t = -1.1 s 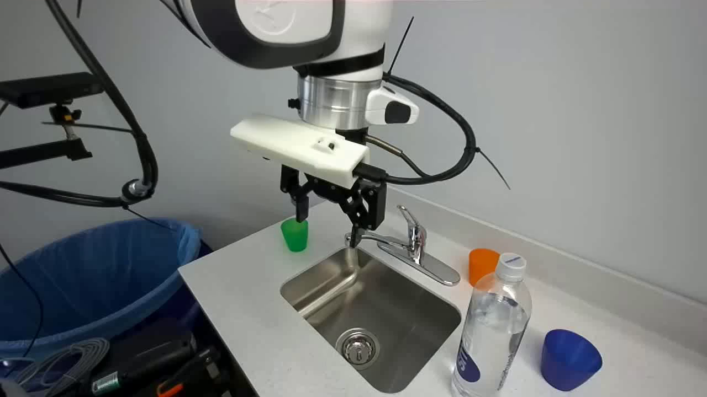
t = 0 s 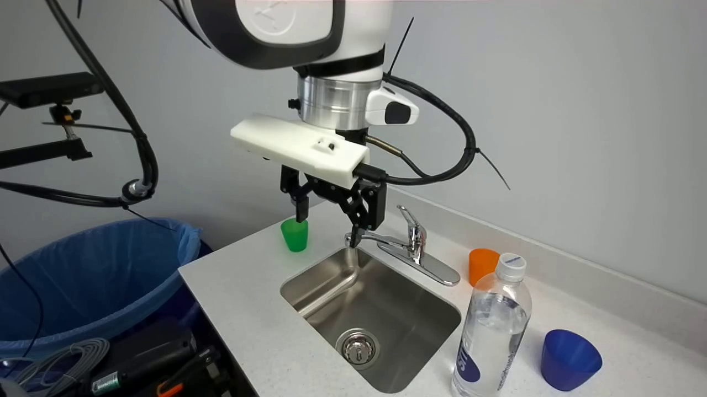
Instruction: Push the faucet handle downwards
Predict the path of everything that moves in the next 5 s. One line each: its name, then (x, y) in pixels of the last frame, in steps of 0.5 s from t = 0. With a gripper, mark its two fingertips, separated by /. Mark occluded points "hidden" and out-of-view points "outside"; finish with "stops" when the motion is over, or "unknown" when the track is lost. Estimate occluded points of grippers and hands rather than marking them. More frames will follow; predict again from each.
gripper: (354, 244)/(305, 222) (354, 243)/(305, 221) (363, 238)/(315, 219) (387, 221)/(341, 206) (397, 204)/(356, 193) (400, 196)/(362, 187) (403, 194)/(367, 184) (403, 194)/(367, 184) (404, 198)/(368, 188) (415, 202)/(381, 193) (420, 201)/(389, 194)

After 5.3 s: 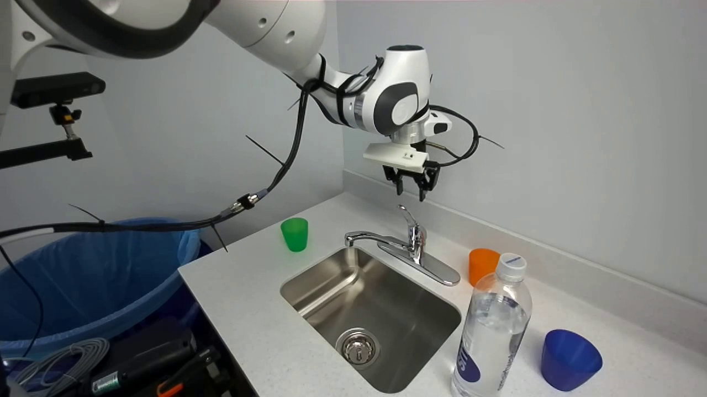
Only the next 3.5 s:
gripper: (422, 200)/(401, 194) (413, 199)/(409, 198) (408, 205)/(408, 205) (404, 213)/(403, 213) (407, 221)/(407, 220) (405, 231)/(405, 231) (405, 230)/(404, 230) (409, 215)/(409, 215)

